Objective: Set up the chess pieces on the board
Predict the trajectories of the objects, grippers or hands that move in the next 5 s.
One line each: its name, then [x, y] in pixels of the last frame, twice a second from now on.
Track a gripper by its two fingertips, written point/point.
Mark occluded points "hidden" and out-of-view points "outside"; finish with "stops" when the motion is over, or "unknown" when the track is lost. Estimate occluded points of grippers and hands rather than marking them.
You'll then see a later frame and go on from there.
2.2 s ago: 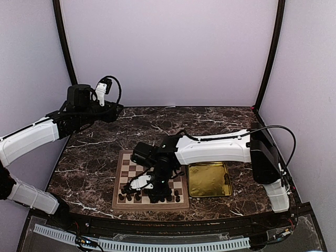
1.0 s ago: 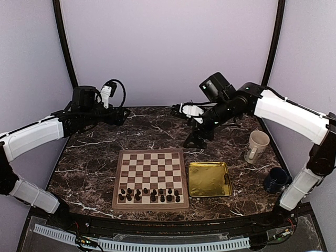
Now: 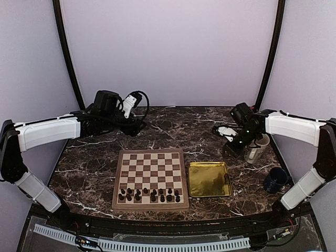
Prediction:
dark chess piece: [226, 179] [226, 179] [226, 179] [226, 179] [226, 179] [224, 180] [217, 177] [198, 163] [186, 152] stops
robot's left gripper: [133, 116]/[146, 125] [137, 120]/[148, 128] [138, 122]/[148, 130] [139, 124]/[149, 132] [140, 125]/[149, 133] [140, 126]/[150, 134] [144, 127]/[153, 135] [158, 134]/[164, 141] [169, 141]/[173, 142] [181, 146]/[184, 147] [184, 148]/[187, 149]
robot's right gripper: [223, 156]/[228, 149] [229, 176]/[231, 172] [228, 181]/[229, 179] [227, 179]/[229, 176] [225, 181]/[227, 176] [225, 184]/[226, 180] [219, 181]/[219, 179] [197, 162]/[198, 160] [185, 154]/[186, 152] stops

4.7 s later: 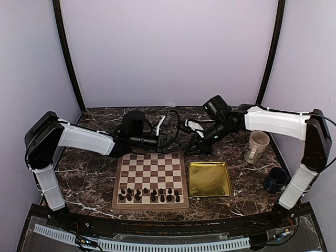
dark chess piece: [185, 153] [185, 153] [185, 153] [185, 153] [183, 152] [167, 156] [149, 170] [144, 188] [145, 195] [146, 198] [146, 198]
robot's left gripper: [183, 146]/[185, 147] [184, 148]/[187, 149] [184, 149]/[187, 150] [184, 149]/[186, 150] [184, 150]/[185, 151] [164, 143]/[166, 144] [149, 168]/[151, 170] [145, 184]/[146, 187] [146, 191]/[147, 194] [148, 193]/[149, 196] [147, 194]/[149, 197]
robot's right gripper: [185, 154]/[185, 152] [185, 155]/[186, 153] [186, 154]/[186, 153] [186, 154]/[186, 153] [186, 155]/[187, 151] [209, 152]/[211, 146] [213, 148]/[215, 143] stops

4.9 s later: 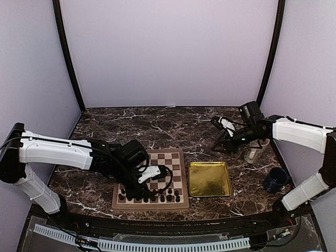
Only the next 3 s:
robot's left gripper: [148, 194]/[149, 197] [147, 194]/[148, 198] [146, 193]/[148, 198] [145, 192]/[148, 199] [140, 160]/[145, 171] [111, 108]/[131, 118] [101, 106]/[122, 112]
robot's right gripper: [212, 149]/[215, 144] [212, 150]/[215, 145] [212, 150]/[215, 145] [212, 150]/[215, 145] [217, 133]/[222, 126] [231, 101]/[249, 96] [242, 103]/[259, 101]

